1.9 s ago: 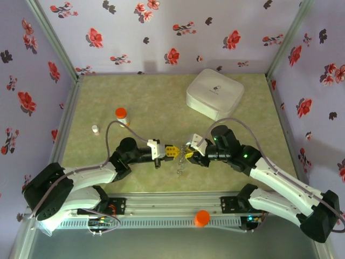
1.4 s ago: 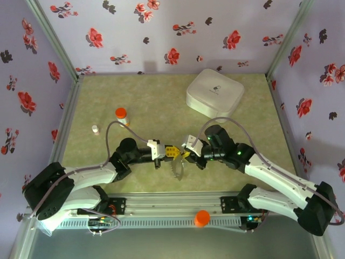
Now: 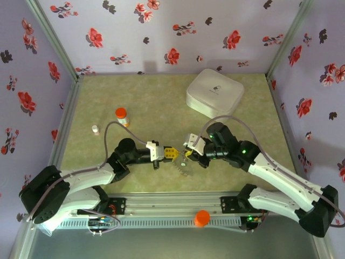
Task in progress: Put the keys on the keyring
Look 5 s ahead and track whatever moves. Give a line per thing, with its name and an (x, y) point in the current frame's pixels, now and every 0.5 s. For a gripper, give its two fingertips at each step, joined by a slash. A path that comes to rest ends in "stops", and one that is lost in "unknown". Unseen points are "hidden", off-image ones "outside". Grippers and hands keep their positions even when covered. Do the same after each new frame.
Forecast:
large metal keyring plate: (182, 163) (183, 163) (176, 165) (179, 164) (182, 163) (177, 163) (176, 165) (175, 166) (173, 168) (170, 169) (170, 172)
key with black tag: (183, 162) (182, 164) (177, 167) (181, 165) (185, 163) (179, 165) (177, 167) (177, 166) (177, 166) (177, 166) (179, 169)
robot's right gripper: (187, 153)/(187, 153) (185, 158)/(186, 154) (185, 157)/(186, 151) (182, 154)/(182, 154) (183, 151)/(183, 151) (179, 154)/(179, 154) (184, 159)/(184, 152) (182, 157)/(183, 152) (180, 156)/(180, 155) (180, 159)/(180, 159) (181, 160)/(181, 159)

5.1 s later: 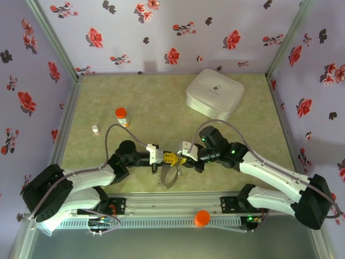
large metal keyring plate: (170, 173) (177, 164) (175, 166) (183, 167) (179, 167) (180, 170) (180, 167) (178, 163) (173, 166) (181, 165) (179, 162)
key with black tag: (180, 170) (180, 169) (180, 168) (184, 168) (183, 165) (183, 167) (181, 166) (180, 165) (179, 163) (184, 165) (182, 165)
robot's left gripper: (179, 160)/(179, 160) (179, 159)/(179, 159) (179, 158)/(179, 158) (179, 155)/(179, 157) (180, 153)/(180, 154) (180, 154)/(180, 156) (179, 153)/(179, 153) (178, 152)/(178, 152) (178, 153)/(178, 153) (178, 155)/(178, 155) (176, 148)/(177, 156)
robot's right gripper: (180, 162)/(180, 162) (182, 160)/(182, 155) (183, 159)/(184, 152) (180, 155)/(180, 155) (181, 154)/(181, 154) (181, 156)/(181, 156) (183, 157)/(184, 151) (183, 157)/(185, 151) (181, 156)/(181, 155) (183, 154)/(183, 154) (186, 151)/(186, 151)

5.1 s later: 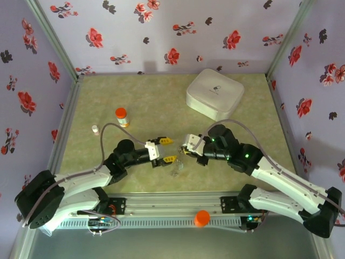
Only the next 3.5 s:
large metal keyring plate: (178, 162) (161, 157) (143, 159) (156, 165) (161, 165) stops
key with black tag: (181, 165) (165, 157) (158, 157) (187, 164) stops
robot's left gripper: (174, 143)/(177, 156) (115, 118)/(133, 124) (101, 123)/(120, 123) (104, 124)/(123, 124) (91, 124)/(113, 122) (88, 130)/(107, 126) (91, 122)/(110, 119) (91, 122)/(110, 119)
robot's right gripper: (185, 149)/(185, 149) (156, 142)/(156, 142) (160, 151)/(160, 151) (188, 164)/(188, 159) (201, 136)/(211, 127) (230, 123)/(244, 124) (235, 118)/(249, 121) (235, 118)/(250, 121)

